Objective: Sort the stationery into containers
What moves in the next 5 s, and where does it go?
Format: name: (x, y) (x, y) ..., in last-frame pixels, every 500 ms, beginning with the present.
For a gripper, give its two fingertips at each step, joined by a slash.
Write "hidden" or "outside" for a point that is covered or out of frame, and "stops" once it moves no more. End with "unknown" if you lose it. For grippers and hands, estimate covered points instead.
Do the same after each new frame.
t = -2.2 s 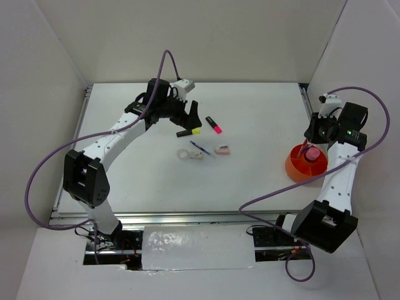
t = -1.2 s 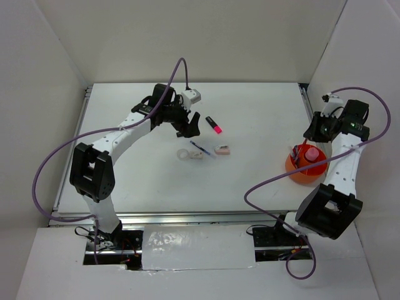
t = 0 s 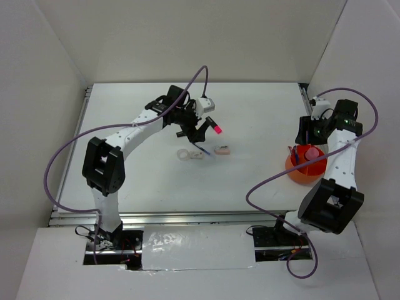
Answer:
blue pen with clear cap: (202, 149) (202, 149) (202, 149) (202, 149) (202, 149) hidden hidden (224, 129) (229, 137) (231, 140) (240, 137)
robot's left gripper: (197, 125)/(204, 140) (203, 127)/(201, 136) (198, 140)/(196, 148) (198, 144)/(196, 148) (197, 150)/(196, 152) (200, 149)/(199, 151) (217, 127)/(217, 128) (221, 139)/(222, 141) (225, 144)/(226, 145) (226, 143)/(227, 145) (223, 138)/(229, 151)
robot's right gripper: (296, 141)/(307, 140) (293, 128)/(304, 128) (291, 129)/(301, 129) (290, 131)/(300, 131) (290, 130)/(301, 130) (290, 129)/(301, 128) (270, 124)/(280, 123) (247, 120)/(255, 121) (238, 124)/(245, 126) (235, 130)/(239, 130) (238, 130)/(238, 130)

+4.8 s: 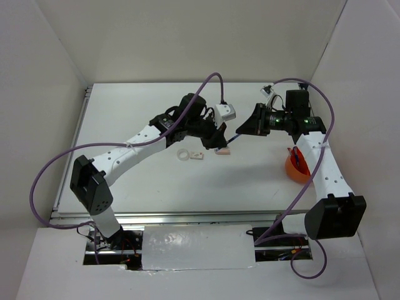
blue pen with clear cap: (231, 139) (255, 136) (292, 153) (302, 156) (302, 157) (296, 157) (291, 157) stops
yellow highlighter: hidden (188, 133) (188, 133) (188, 133) (188, 133) (188, 133) (188, 133) (188, 133) (190, 133) (204, 132) (224, 131)
robot's left gripper: (226, 143)/(227, 145) (213, 127)/(222, 144) (196, 121)/(207, 135) (196, 120)/(207, 134) (196, 120)/(207, 134) (195, 119)/(207, 134) (185, 114)/(197, 125) (181, 124)/(189, 134) (183, 134)/(186, 138) (197, 125)/(200, 129) (219, 135)/(221, 141)
robot's right gripper: (237, 130)/(238, 131) (261, 124)/(262, 124) (292, 145)/(294, 145) (301, 146)/(303, 146) (300, 146)/(302, 146) (294, 150)/(303, 146) (285, 135)/(295, 131) (278, 135)/(287, 133) (277, 135)/(286, 133) (248, 128)/(257, 127) (231, 120)/(238, 122)

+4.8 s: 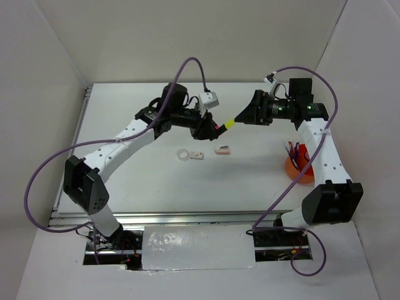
yellow highlighter: (224, 128) (225, 136) (234, 136) (284, 147) (300, 136) (312, 129) (313, 129) (307, 139) (302, 147) (303, 152) (303, 152)
robot's left gripper: (216, 130)/(218, 135) (218, 137)/(221, 142) (216, 130)/(224, 147) (202, 127)/(213, 142) (201, 127)/(212, 142) (196, 121)/(208, 134) (193, 116)/(205, 126) (191, 122)/(202, 132) (193, 117)/(205, 127) (204, 112)/(222, 118) (200, 123)/(218, 124)
robot's right gripper: (235, 119)/(244, 121) (223, 131)/(228, 132) (239, 131)/(240, 131) (286, 147)/(289, 146) (304, 145)/(308, 144) (315, 122)/(319, 122) (315, 125)/(318, 125) (308, 135)/(311, 135) (302, 138)/(308, 137) (299, 129)/(308, 128) (295, 120)/(304, 120)

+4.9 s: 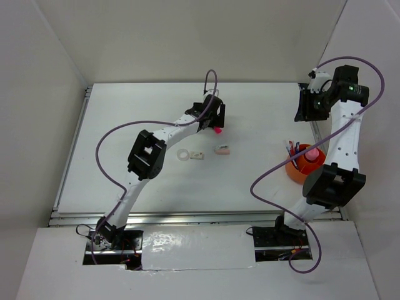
pink highlighter: (214, 125) (212, 126) (210, 120) (207, 114) (205, 111) (215, 135) (218, 141) (220, 142) (227, 139) (233, 136) (277, 133)
robot's left gripper: (202, 121)/(220, 122) (203, 127)/(220, 127) (207, 125)/(215, 125) (198, 128)/(203, 128) (204, 110)/(209, 108) (214, 139)/(220, 137) (216, 142)/(221, 140) (217, 143)/(223, 141) (218, 144)/(223, 142) (207, 137)/(224, 131) (188, 118)/(203, 111)
robot's right gripper: (296, 120)/(305, 119) (294, 119)/(303, 119) (290, 120)/(299, 119) (271, 118)/(278, 117) (244, 143)/(250, 132) (223, 155)/(223, 143) (215, 156)/(214, 147) (215, 157)/(213, 150) (214, 150)/(214, 147) (221, 144)/(221, 141) (287, 118)/(290, 117)

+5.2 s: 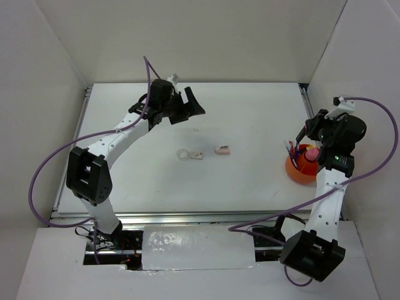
blue pen with clear cap: (291, 157) (291, 157) (291, 157) (291, 157) (292, 159) (293, 162) (299, 168) (305, 174) (310, 176) stops
yellow highlighter: (303, 152) (303, 152) (303, 152) (303, 152) (303, 152) (303, 152) (300, 155) (297, 158) (297, 160) (298, 162) (299, 164)
pink highlighter: (302, 133) (306, 135) (308, 136) (307, 141) (304, 145) (301, 147) (302, 150) (302, 154) (301, 156) (300, 158) (298, 159)
red pen: (292, 153) (292, 153) (292, 153) (292, 153) (292, 155) (293, 159) (298, 165) (302, 171) (307, 173) stops
robot's left gripper: (188, 118)/(204, 111) (188, 118)/(204, 112) (184, 121)/(199, 113) (184, 121)/(199, 113) (184, 123)/(199, 115) (184, 123)/(199, 115) (184, 123)/(199, 115) (185, 123)/(200, 115) (185, 123)/(200, 115) (181, 121)/(197, 122) (177, 137)/(186, 143)
robot's right gripper: (308, 121)/(311, 121) (313, 124)/(315, 124) (316, 123)/(318, 124) (312, 129)/(315, 130) (310, 133)/(312, 134) (303, 135)/(305, 136) (300, 137)/(302, 137) (300, 141)/(303, 141) (301, 144)/(303, 144) (300, 140)/(309, 138) (294, 134)/(301, 134)

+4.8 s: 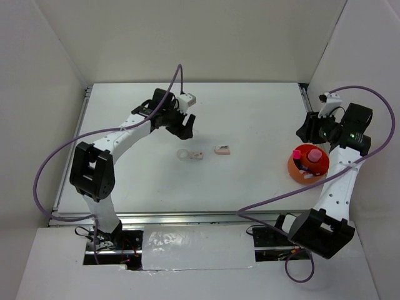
clear tape roll: (182, 154) (182, 155) (182, 156) (187, 150) (197, 135) (200, 131) (203, 129) (204, 131) (232, 126) (273, 120) hidden
robot's left gripper: (180, 127)/(192, 136) (174, 143)/(181, 148) (176, 150)/(181, 154) (180, 154)/(181, 154) (191, 127)/(193, 128) (195, 128)/(197, 128) (198, 127)/(200, 128) (200, 129)/(202, 130) (186, 124)/(205, 128) (181, 118)/(197, 125) (190, 124)/(202, 133)
robot's right gripper: (297, 132)/(306, 131) (291, 135)/(298, 135) (290, 135)/(297, 135) (268, 135)/(274, 135) (228, 133)/(236, 133) (209, 130)/(218, 132) (203, 130)/(210, 132) (205, 130)/(208, 130) (217, 127)/(219, 127) (290, 124)/(293, 124) (335, 153)/(340, 153)

